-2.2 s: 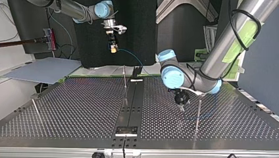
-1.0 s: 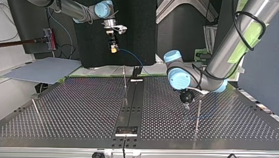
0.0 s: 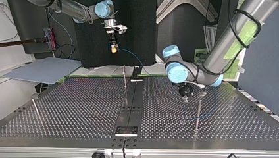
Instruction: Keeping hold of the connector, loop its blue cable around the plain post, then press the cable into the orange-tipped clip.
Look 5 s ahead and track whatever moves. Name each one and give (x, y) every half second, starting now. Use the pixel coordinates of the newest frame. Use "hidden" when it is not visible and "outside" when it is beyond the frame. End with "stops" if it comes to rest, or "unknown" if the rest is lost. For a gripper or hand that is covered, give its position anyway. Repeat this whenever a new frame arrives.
robot's left gripper: (189, 99) (186, 94) (182, 89) (175, 85) (170, 81) (165, 81) (162, 77) (157, 73) (149, 71) (145, 66) (141, 64)

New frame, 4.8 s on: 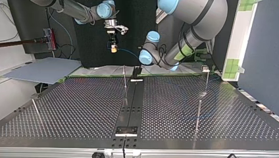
robot's left gripper: (144, 65) (137, 63) (135, 60) (133, 60) (131, 61) (134, 60) (136, 59) (138, 65) (136, 72) stops
robot's right gripper: (115, 50) (115, 50) (112, 50) (109, 49) (109, 49) (109, 50) (109, 51) (110, 53) (106, 58) stops

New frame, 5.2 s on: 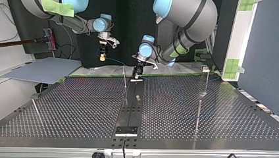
robot's left gripper: (137, 78) (139, 84) (140, 87) (140, 87) (141, 85) (146, 76) (140, 72) (136, 64) (139, 56) (145, 49) (145, 51)
robot's right gripper: (104, 58) (102, 63) (100, 67) (100, 69) (100, 70) (101, 69) (103, 68) (107, 67) (110, 65) (112, 62) (116, 65)

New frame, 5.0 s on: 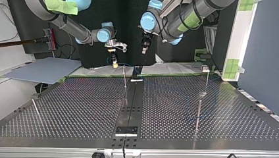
robot's left gripper: (145, 51) (145, 51) (137, 56) (133, 58) (132, 59) (135, 60) (141, 61) (144, 63) (136, 68) (135, 63) (129, 63)

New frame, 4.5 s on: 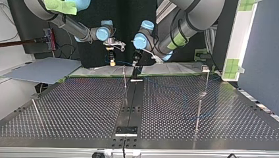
robot's left gripper: (135, 63) (129, 63) (129, 63) (130, 63) (132, 59) (133, 61) (139, 71) (146, 68) (146, 63) (150, 60) (147, 61)
robot's right gripper: (113, 63) (113, 63) (113, 63) (113, 63) (113, 61) (115, 60) (117, 60) (117, 54) (119, 52) stops

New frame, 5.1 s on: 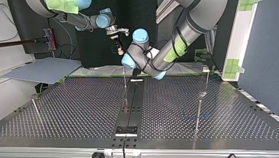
blue cable with connector: (177, 83) (176, 83) (176, 82) (175, 82) (176, 81) (176, 80) (176, 79) (177, 78) (177, 76) (176, 74) (178, 74)
robot's left gripper: (146, 61) (143, 58) (143, 57) (139, 60) (142, 57) (144, 55) (148, 54) (150, 53) (148, 49) (150, 41) (150, 42)

